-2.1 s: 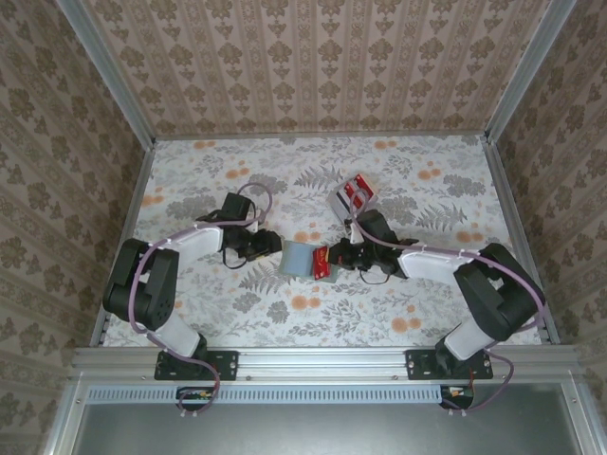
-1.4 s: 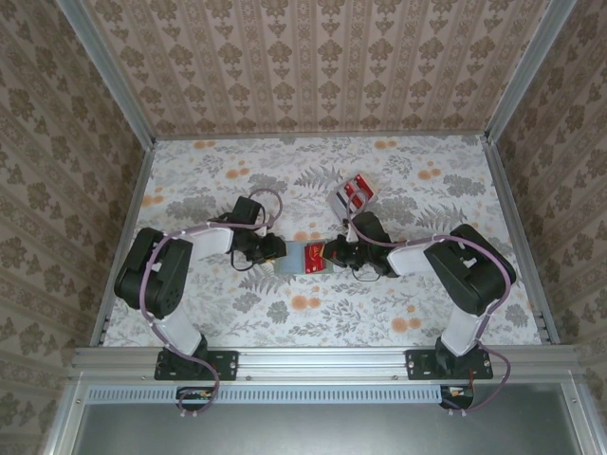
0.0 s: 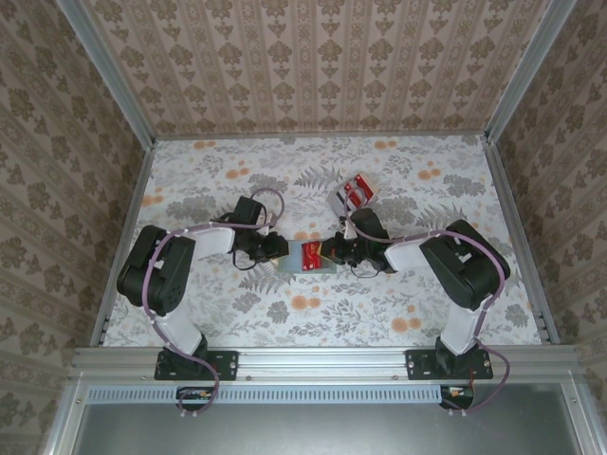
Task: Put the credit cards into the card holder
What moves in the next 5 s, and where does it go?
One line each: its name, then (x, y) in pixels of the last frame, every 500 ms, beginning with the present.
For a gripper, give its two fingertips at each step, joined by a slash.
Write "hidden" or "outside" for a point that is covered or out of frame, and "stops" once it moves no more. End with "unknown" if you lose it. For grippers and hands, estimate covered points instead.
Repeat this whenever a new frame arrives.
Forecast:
green card holder: (306, 257) (306, 258) (306, 259) (306, 260) (309, 261) (310, 261) (303, 264) (292, 268) (292, 270) (293, 266) (293, 257)
red credit card: (311, 255) (307, 256) (304, 257) (300, 258) (300, 260) (300, 260) (294, 265) (287, 275) (291, 279) (297, 270) (302, 255)
robot's left gripper: (282, 256)/(288, 254) (283, 256)/(290, 254) (283, 256)/(290, 254) (283, 256)/(290, 254) (281, 255)/(290, 252) (281, 223)/(291, 220) (285, 241)/(290, 240) (271, 265)/(277, 263) (264, 270)/(269, 269) (277, 291)/(281, 291) (301, 279)/(308, 278)
robot's right gripper: (319, 252)/(319, 252) (313, 250)/(313, 250) (309, 256)/(309, 256) (305, 256)/(305, 256) (305, 255)/(312, 257) (329, 264)/(335, 264) (330, 271)/(337, 272) (306, 246)/(312, 247) (312, 246)/(319, 246) (300, 252)/(306, 252) (300, 228)/(307, 229)

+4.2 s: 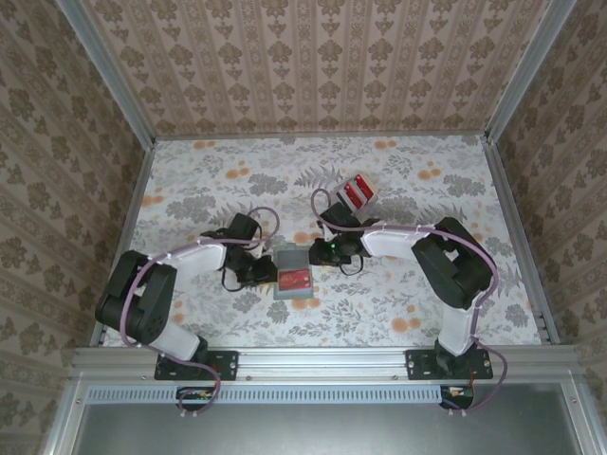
green card holder: (293, 271) (293, 262) (293, 255) stops
red credit card: (294, 280) (299, 264) (303, 252) stops
robot's left gripper: (271, 282)/(275, 281) (284, 289)/(289, 288) (303, 265)/(312, 263) (295, 215)/(305, 212) (310, 205)/(320, 201) (332, 199)/(343, 196) (330, 204)/(341, 201) stops
robot's right gripper: (312, 260)/(319, 261) (287, 240)/(294, 240) (319, 206)/(330, 206) (362, 185)/(378, 185) (364, 182)/(382, 180) (358, 180)/(376, 178) (362, 185)/(380, 182) (366, 187)/(384, 183) (367, 186)/(385, 183) (372, 181)/(388, 178) (364, 184)/(381, 181)

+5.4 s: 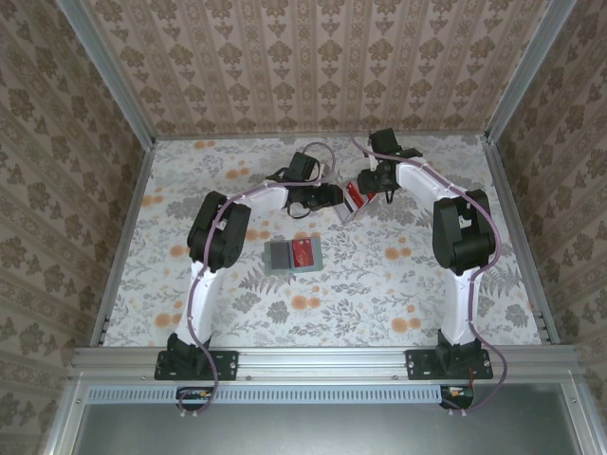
red credit card: (365, 188) (367, 187) (368, 186) (369, 184) (371, 179) (354, 203) (317, 239) (302, 253) (301, 252) (299, 252) (297, 255)
robot's left gripper: (330, 205)/(341, 202) (330, 205)/(341, 202) (330, 205)/(341, 202) (330, 205)/(341, 202) (326, 207)/(337, 204) (299, 201)/(311, 197) (252, 251)/(261, 247) (256, 260)/(262, 257) stops
robot's right gripper: (366, 187)/(381, 185) (368, 185)/(382, 183) (370, 184)/(377, 183) (375, 179)/(376, 179) (375, 178)/(375, 178) (358, 202)/(358, 202) (314, 246)/(314, 246) (304, 251)/(304, 251) (303, 252)/(303, 252) stops

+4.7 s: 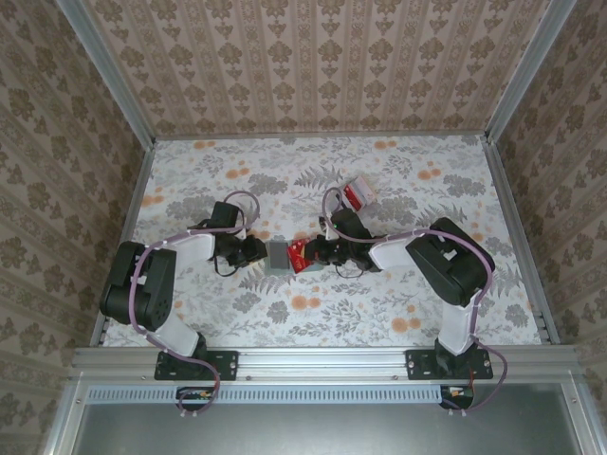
red credit card: (299, 256) (296, 254) (292, 252) (285, 253) stops
robot's left gripper: (260, 259)/(265, 256) (261, 259)/(266, 256) (262, 258)/(267, 256) (262, 258)/(267, 256) (263, 258)/(268, 255) (263, 258)/(268, 255) (264, 258)/(269, 255) (264, 257)/(270, 255) (261, 247)/(270, 244) (291, 255)/(294, 254) (296, 259)/(297, 259)
robot's right gripper: (302, 255)/(303, 255) (297, 253)/(297, 253) (296, 251)/(296, 251) (287, 252)/(287, 252) (287, 255)/(300, 257) (293, 254)/(305, 254) (291, 252)/(296, 252) (288, 255)/(294, 255) (310, 245)/(318, 245) (312, 255)/(319, 256) (312, 255)/(320, 257)

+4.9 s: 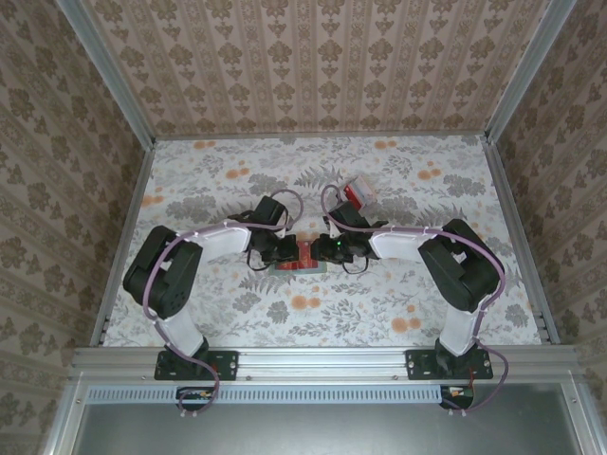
red credit card: (307, 254) (307, 253) (306, 251) (303, 250) (299, 250) (291, 251) (287, 252) stops
robot's left gripper: (295, 260)/(296, 259) (298, 259)/(298, 259) (298, 259)/(298, 259) (299, 258)/(299, 258) (291, 256)/(294, 256) (262, 245)/(267, 243) (249, 247)/(256, 243) (282, 222)/(293, 218) (315, 202)/(326, 199) (330, 201)/(341, 199) (330, 206)/(341, 204)
robot's right gripper: (312, 256)/(320, 257) (312, 255)/(320, 256) (312, 253)/(319, 255) (304, 246)/(311, 248) (294, 245)/(301, 249) (282, 245)/(288, 248) (291, 245)/(298, 247) (341, 200)/(354, 201) (367, 176)/(383, 176) (362, 181)/(378, 181) (362, 188)/(378, 187)

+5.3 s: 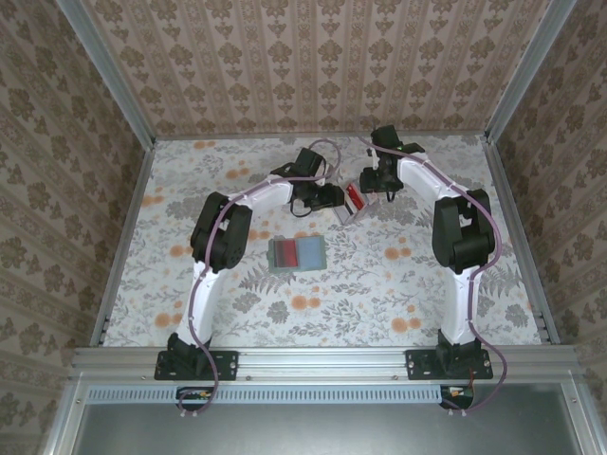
pale pink credit card: (365, 190) (366, 188) (367, 185) (369, 173) (361, 184) (350, 202) (327, 231) (313, 248) (306, 251) stops
robot's left gripper: (331, 207)/(341, 204) (331, 206)/(342, 204) (331, 206)/(342, 204) (331, 206)/(342, 204) (329, 194)/(340, 192) (291, 208)/(303, 206) (249, 242)/(261, 238) (255, 252)/(265, 248) (263, 255)/(271, 252) (269, 259)/(274, 257) (270, 258)/(274, 256)
robot's right gripper: (368, 188)/(383, 187) (369, 187)/(380, 186) (372, 185)/(375, 184) (373, 169)/(373, 169) (364, 180)/(365, 180) (359, 198)/(359, 198) (332, 231)/(332, 231) (317, 247)/(317, 247) (311, 249)/(311, 249) stops

